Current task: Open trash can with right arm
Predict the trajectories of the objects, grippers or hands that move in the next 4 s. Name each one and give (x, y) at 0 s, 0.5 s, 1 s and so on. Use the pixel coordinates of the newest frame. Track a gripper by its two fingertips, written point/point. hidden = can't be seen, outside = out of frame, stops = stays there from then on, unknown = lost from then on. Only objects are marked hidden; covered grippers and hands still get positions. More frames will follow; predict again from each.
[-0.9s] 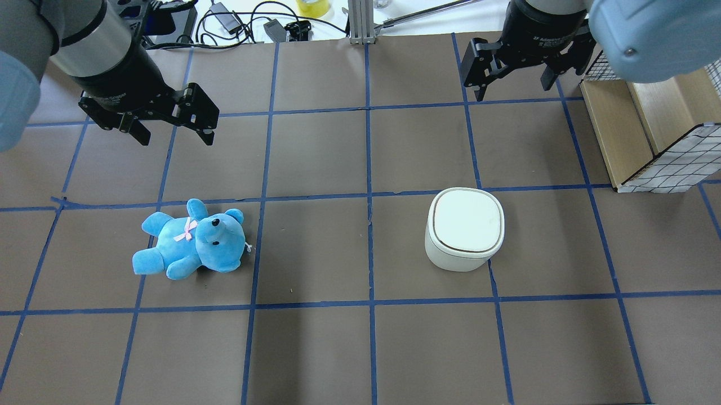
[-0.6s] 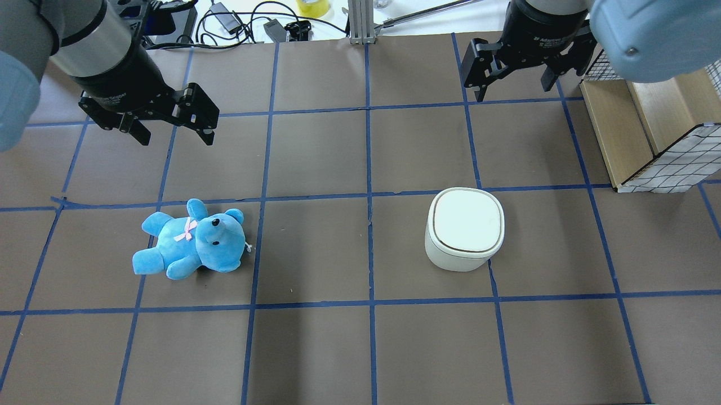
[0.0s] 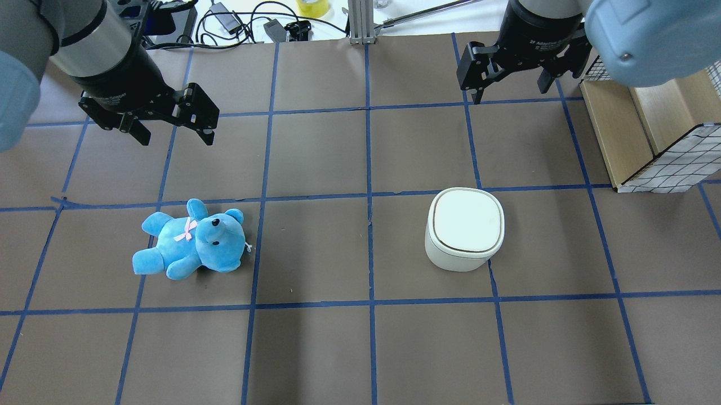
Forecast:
robot's right gripper: (478, 98)/(540, 88) (478, 98)/(539, 88) (475, 111)/(535, 103) (475, 164)/(494, 164) (476, 202)/(479, 203) (471, 213)/(474, 213) (448, 156)/(481, 158) (451, 115)/(510, 117) (458, 117)/(519, 115)

